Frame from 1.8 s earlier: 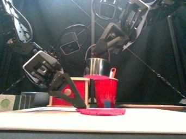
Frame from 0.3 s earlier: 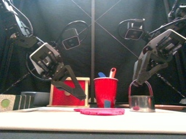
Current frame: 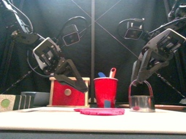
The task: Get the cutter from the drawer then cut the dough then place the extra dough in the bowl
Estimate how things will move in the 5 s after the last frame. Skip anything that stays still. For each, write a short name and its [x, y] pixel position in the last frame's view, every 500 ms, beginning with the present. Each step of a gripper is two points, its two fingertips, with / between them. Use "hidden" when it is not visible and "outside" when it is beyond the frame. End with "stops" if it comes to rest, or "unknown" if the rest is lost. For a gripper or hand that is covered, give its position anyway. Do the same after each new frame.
pink dough strip: [99, 110] [99, 110] [99, 110] [99, 110] [99, 110] [98, 102] [92, 65] [79, 43] [56, 43] [45, 68] hidden
pink dough strip: [102, 112] [102, 112] [102, 112] [102, 112] [102, 112] [100, 110] [93, 103] [99, 104] [102, 110] stops
robot's left gripper: [81, 82]/[79, 78] [88, 80]/[87, 72] [89, 98]/[84, 97] [89, 98]/[84, 98] [88, 99]/[84, 99] [89, 92]/[86, 90] [87, 51]/[84, 46] [76, 32]/[75, 27] [52, 36]/[52, 31] [44, 61]/[45, 59] [43, 73]/[44, 71]
robot's right gripper: [139, 74]/[131, 80] [130, 64]/[123, 72] [130, 62]/[123, 71] [130, 62]/[123, 71] [130, 62]/[123, 71] [130, 62]/[124, 71] [132, 63]/[125, 72] [132, 65]/[125, 73] [132, 68]/[125, 76] stops

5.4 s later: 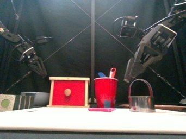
pink dough strip: [102, 110] [102, 110] [102, 110] [102, 110] [102, 110] [101, 110] [101, 110] [100, 110] [91, 92] [84, 67] [67, 61]
robot's left gripper: [43, 73]/[45, 71] [54, 60]/[52, 56] [74, 53]/[69, 49] [89, 69]/[83, 67] [93, 82]/[85, 82] [94, 94]/[86, 97] [90, 98]/[84, 101] [88, 101]/[83, 104] [83, 87]/[77, 88] [79, 59]/[75, 58] [67, 47]/[65, 46]
robot's right gripper: [133, 69]/[126, 77] [133, 70]/[126, 78] [130, 71]/[124, 79] [128, 56]/[123, 65] [130, 50]/[125, 59] [131, 51]/[127, 60] [131, 52]/[127, 61] [131, 52]/[127, 61] [132, 53]/[128, 62] [135, 57]/[131, 66] [136, 58]/[132, 66]

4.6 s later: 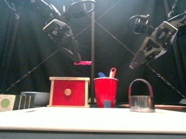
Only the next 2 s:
pink dough strip: [83, 63] [64, 61] [45, 65] hidden hidden
robot's left gripper: [79, 57]/[75, 56] [63, 47]/[61, 46] [41, 61]/[40, 61] [39, 71]/[37, 72] [44, 68]/[44, 66]

